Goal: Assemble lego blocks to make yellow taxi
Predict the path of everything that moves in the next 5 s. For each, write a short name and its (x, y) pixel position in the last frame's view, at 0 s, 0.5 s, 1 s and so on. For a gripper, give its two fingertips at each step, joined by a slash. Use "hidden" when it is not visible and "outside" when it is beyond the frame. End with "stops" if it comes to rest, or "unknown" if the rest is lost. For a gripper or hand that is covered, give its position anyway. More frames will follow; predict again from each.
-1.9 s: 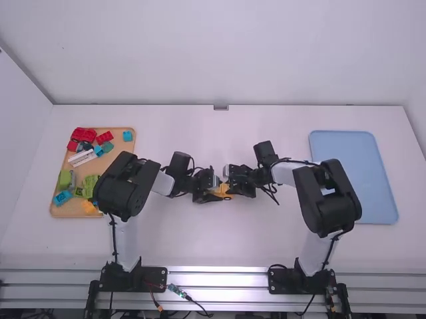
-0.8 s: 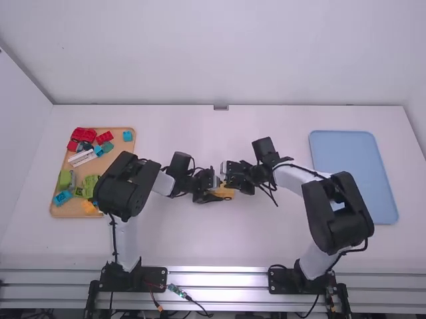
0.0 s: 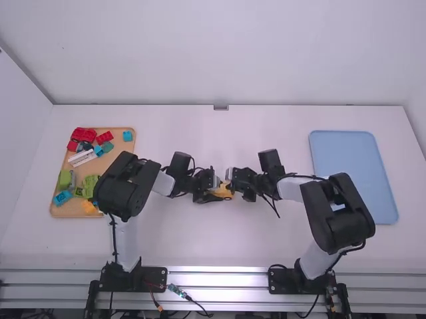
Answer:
robot's left gripper: (222, 184)/(222, 198) (222, 184)/(222, 198) (223, 185)/(223, 199) (223, 185)/(223, 199) (223, 185)/(223, 199) (223, 184)/(223, 199) (222, 180)/(222, 204) (220, 179)/(221, 203) (190, 167)/(197, 190) (131, 164)/(157, 171) (82, 203)/(106, 185)
robot's right gripper: (227, 187)/(227, 187) (225, 183)/(225, 183) (225, 188)/(225, 188) (223, 189)/(223, 189) (225, 184)/(225, 184) (245, 169)/(249, 161) (248, 180)/(263, 159) (249, 180)/(265, 159) (249, 179)/(265, 158) (248, 175)/(264, 154) (248, 173)/(264, 152)

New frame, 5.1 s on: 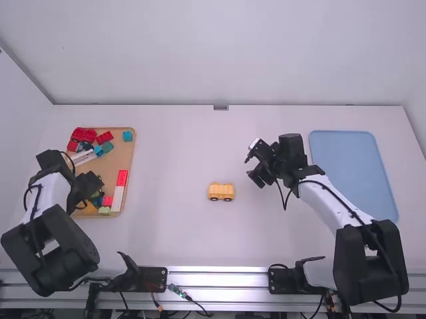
robot's left gripper: (75, 206)/(98, 187) (66, 212)/(84, 199) (74, 211)/(88, 201) (77, 212)/(91, 201) (81, 209)/(93, 200) (80, 210)/(93, 201) (87, 212)/(95, 206) (83, 210)/(94, 201) (84, 210)/(95, 201) stops

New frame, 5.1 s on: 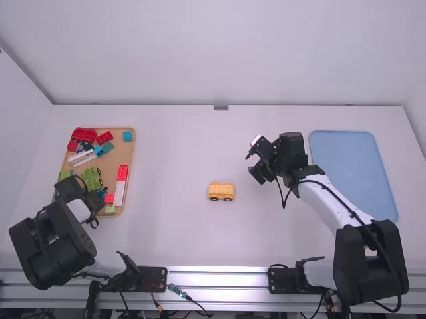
yellow lego brick: hidden hidden (145, 165) (160, 169) (185, 176) (207, 182) (212, 184) (217, 186) (221, 188) stops
robot's left gripper: (86, 208)/(93, 203) (79, 200)/(85, 194) (107, 171)/(114, 169) (168, 172)/(173, 178) (188, 174)/(189, 182) (205, 179)/(205, 186) (209, 177)/(209, 185) (214, 181)/(214, 188) (219, 182)/(220, 189) (220, 184)/(220, 191) (218, 186)/(219, 193)
robot's right gripper: (249, 167)/(267, 147) (249, 167)/(267, 147) (248, 165)/(266, 145) (243, 174)/(258, 153) (239, 186)/(249, 161) (233, 199)/(240, 175) (224, 201)/(227, 177) (222, 196)/(224, 180) (222, 197)/(223, 182) (223, 197)/(224, 184) (223, 199)/(224, 186)

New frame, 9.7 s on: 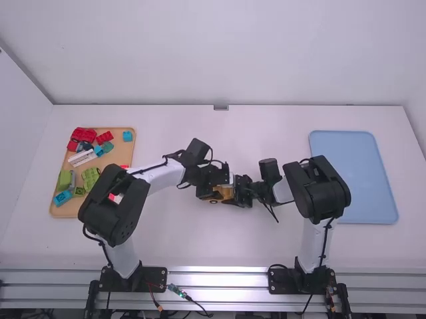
yellow lego taxi body: (220, 194) (220, 194) (221, 194) (221, 194) (222, 192) (278, 181) (334, 169) (343, 176) (343, 180) stops
yellow lego brick: (222, 191) (221, 191) (221, 191) (221, 191) (222, 189) (278, 177) (335, 166) hidden (346, 179) stops
robot's left gripper: (223, 182)/(222, 198) (215, 174)/(215, 199) (191, 176)/(194, 202) (182, 176)/(186, 203) (183, 176)/(186, 203) (192, 167)/(196, 195) (198, 165)/(204, 191) (197, 165)/(204, 191) (197, 157)/(208, 180) (184, 167)/(206, 178) (164, 153)/(189, 160)
robot's right gripper: (223, 200)/(223, 186) (223, 200)/(223, 186) (223, 202)/(224, 184) (218, 203)/(219, 184) (219, 199)/(220, 185) (272, 167)/(283, 157) (334, 160)/(350, 160) (332, 170)/(354, 173) (328, 165)/(356, 170) (282, 156)/(310, 153) (259, 162)/(285, 157)

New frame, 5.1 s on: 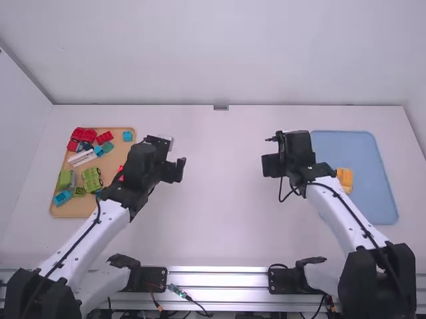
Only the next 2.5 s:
robot's left gripper: (159, 153)/(184, 159) (135, 170)/(153, 171) (141, 193)/(149, 194) (142, 189)/(142, 189) (138, 183)/(138, 183) (138, 183)/(138, 183)
robot's right gripper: (264, 161)/(289, 157) (293, 158)/(312, 159) (297, 179)/(306, 179) (298, 196)/(298, 196) (303, 187)/(303, 187) (306, 183)/(306, 183)

